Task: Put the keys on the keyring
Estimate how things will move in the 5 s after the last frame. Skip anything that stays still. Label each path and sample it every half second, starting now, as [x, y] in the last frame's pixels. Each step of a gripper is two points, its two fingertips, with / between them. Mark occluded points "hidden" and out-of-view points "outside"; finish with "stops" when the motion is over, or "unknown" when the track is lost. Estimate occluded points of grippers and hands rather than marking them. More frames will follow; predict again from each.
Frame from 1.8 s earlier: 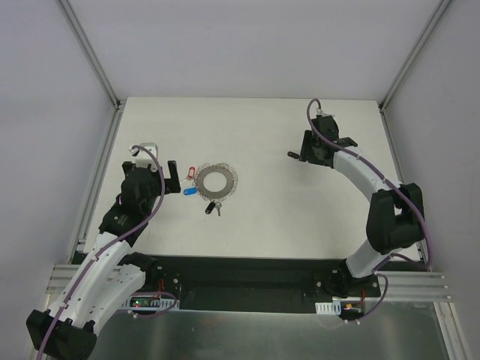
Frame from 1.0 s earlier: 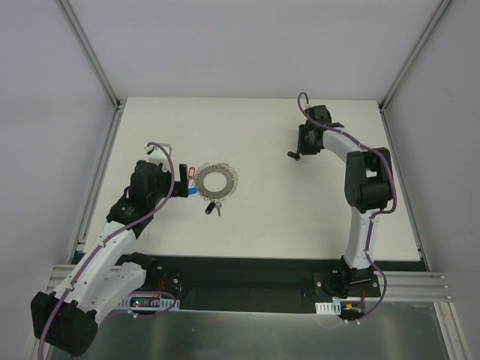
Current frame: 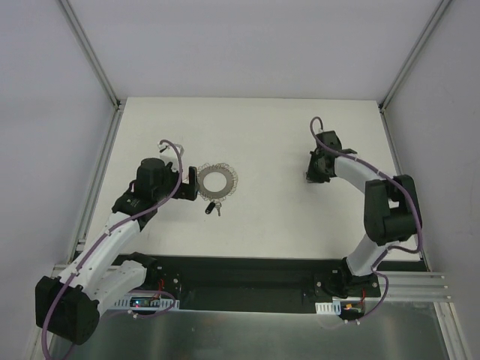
metal disc with keyrings and tagged keys: [215, 182] [215, 182] [216, 182] [228, 196] [238, 207] stops
single key with black tag: [310, 177] [311, 198] [311, 206] hidden hidden hidden hidden hidden hidden hidden hidden
robot's left gripper: [174, 178]/[199, 185] [203, 179]/[225, 186] [224, 183]/[238, 189] [242, 203]/[252, 210] [224, 189]/[241, 197] [183, 172]/[206, 180] [181, 177]/[204, 185] [181, 177]/[204, 185] [185, 178]/[207, 187] [191, 179]/[212, 189] [204, 183]/[222, 185]
robot's right gripper: [309, 180]/[309, 180] [305, 207]/[317, 211] [294, 198]/[314, 198] [285, 201]/[304, 197] [276, 210]/[290, 205] [250, 221]/[256, 217] [250, 221]/[255, 218] [253, 221]/[256, 219] [253, 216]/[253, 216] [254, 206]/[256, 205] [261, 190]/[277, 187]

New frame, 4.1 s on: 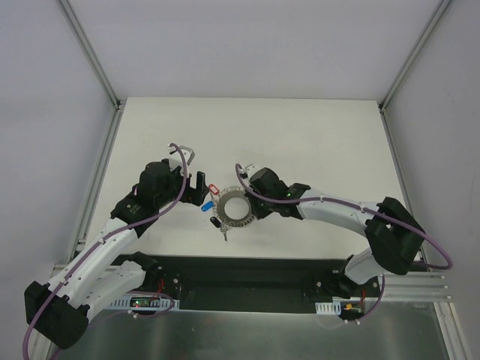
metal disc with keyrings and tagged keys: [235, 207] [236, 207] [237, 208] [237, 208] [237, 208] [237, 208] [237, 208] [236, 209] [236, 211] [238, 215] [242, 218]
robot's left gripper: [187, 178]/[209, 188] [191, 180]/[213, 189] [215, 179]/[230, 181] [242, 181]/[247, 182] [242, 185]/[246, 185] [242, 185]/[246, 186] [241, 189]/[244, 189] [243, 189]/[243, 189] [239, 192]/[240, 192] [247, 200]/[247, 201] [249, 199]/[249, 200]
robot's right gripper: [253, 211]/[253, 211] [256, 200]/[259, 198] [265, 191]/[284, 188] [281, 187]/[303, 186] [288, 191]/[311, 190] [289, 192]/[311, 191] [289, 192]/[311, 192] [288, 193]/[311, 192] [286, 190]/[308, 187] [281, 195]/[299, 189] [269, 199]/[277, 188]

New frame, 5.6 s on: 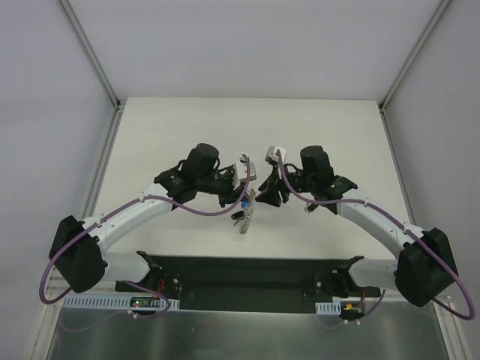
metal disc with keyrings and tagged keys: [247, 211] [252, 212] [252, 212] [251, 210] [251, 211] [252, 211] [255, 211] [241, 201] [233, 205] [228, 207] [227, 207]
robot's left gripper: [250, 198]/[250, 198] [251, 197]/[252, 198] [252, 190]/[253, 195] [247, 187]/[249, 196] [250, 193]/[251, 197] [253, 193]/[254, 196] [255, 195]/[255, 196] [241, 187]/[242, 187] [227, 188]/[227, 188] stops
robot's right gripper: [256, 198]/[258, 189] [253, 198]/[254, 192] [252, 196]/[252, 196] [253, 195]/[253, 195] [254, 195]/[254, 195] [254, 196]/[254, 196] [255, 197]/[255, 196] [274, 186]/[282, 179] [306, 212]/[315, 212] [310, 208]/[313, 208] [311, 210]/[312, 210]

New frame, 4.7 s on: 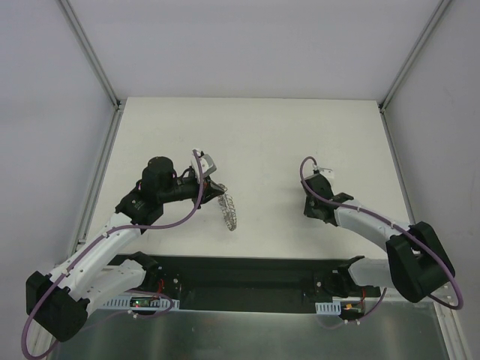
single key with black tag: hidden hidden hidden [286, 214] [266, 210] [262, 209] stops
robot's right gripper: [310, 210]/[312, 210] [317, 204]/[317, 204] [325, 220]/[325, 219] [281, 208]/[281, 208] [261, 204]/[262, 202] [261, 200]/[266, 196] [260, 202]/[262, 200] stops

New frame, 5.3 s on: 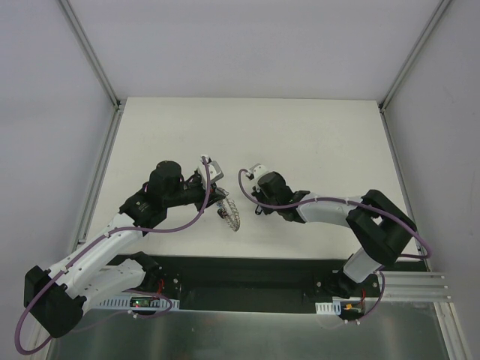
metal disc with keyrings and tagged keys: [229, 210] [232, 215] [238, 215] [243, 215] [246, 216] [247, 218] stops
robot's left gripper: [226, 194]/[226, 195] [231, 200]/[231, 201] [242, 197]/[242, 198] [245, 201]/[245, 202] [248, 201]/[248, 202] stops
robot's right gripper: [262, 202]/[262, 202] [265, 198]/[265, 198] [269, 188]/[269, 188] [262, 199]/[262, 199] [259, 202]/[259, 202] [258, 204]/[258, 204] stops

